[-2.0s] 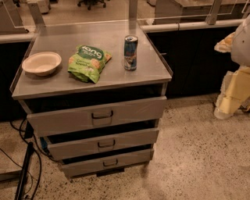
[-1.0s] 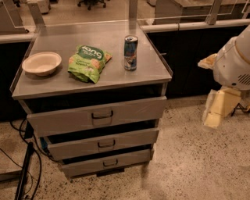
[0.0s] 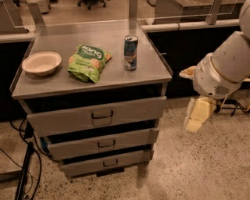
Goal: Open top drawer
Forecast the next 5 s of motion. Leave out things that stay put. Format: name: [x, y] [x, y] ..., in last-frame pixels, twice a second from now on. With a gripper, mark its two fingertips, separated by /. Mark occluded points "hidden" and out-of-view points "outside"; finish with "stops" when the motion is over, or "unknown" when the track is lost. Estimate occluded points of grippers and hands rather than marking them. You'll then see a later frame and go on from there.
robot gripper: [179, 75]/[189, 134] [165, 79]/[172, 134] [159, 81]/[166, 134] [152, 92]/[156, 143] [147, 98]/[148, 146] [147, 98]/[144, 141] [147, 98]/[141, 137] [148, 98]/[142, 137] [147, 95]/[141, 135] [144, 93]/[140, 132] [143, 94]/[139, 132]

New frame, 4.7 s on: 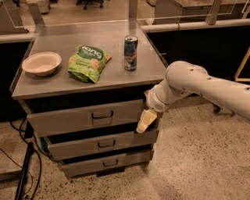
grey drawer with metal handle: [98, 110] [98, 110] [98, 111] [98, 113] [98, 116] [98, 119] [98, 121] stops
robot gripper: [144, 93]/[139, 132] [143, 94]/[139, 132] [143, 96]/[139, 135] [143, 98]/[140, 138] [143, 101]/[140, 141] [143, 105]/[141, 145] [142, 108]/[141, 148] [146, 111]/[146, 156] [146, 107]/[145, 151] [147, 100]/[145, 143] [142, 109]/[141, 150]

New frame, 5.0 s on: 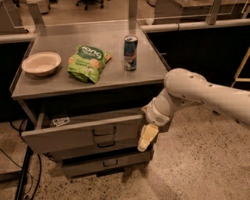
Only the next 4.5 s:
grey drawer with metal handle: [98, 121] [99, 123] [99, 125] [99, 128] [99, 128] [99, 128] [99, 128] [99, 129] [100, 132] [100, 139]
robot gripper: [142, 109]/[141, 150] [141, 112]/[142, 154] [141, 115]/[143, 159] [142, 120]/[147, 167] [142, 117]/[146, 164] [143, 113]/[146, 157] [141, 116]/[145, 158] [141, 120]/[145, 162] [141, 125]/[148, 170] [144, 135]/[155, 185]

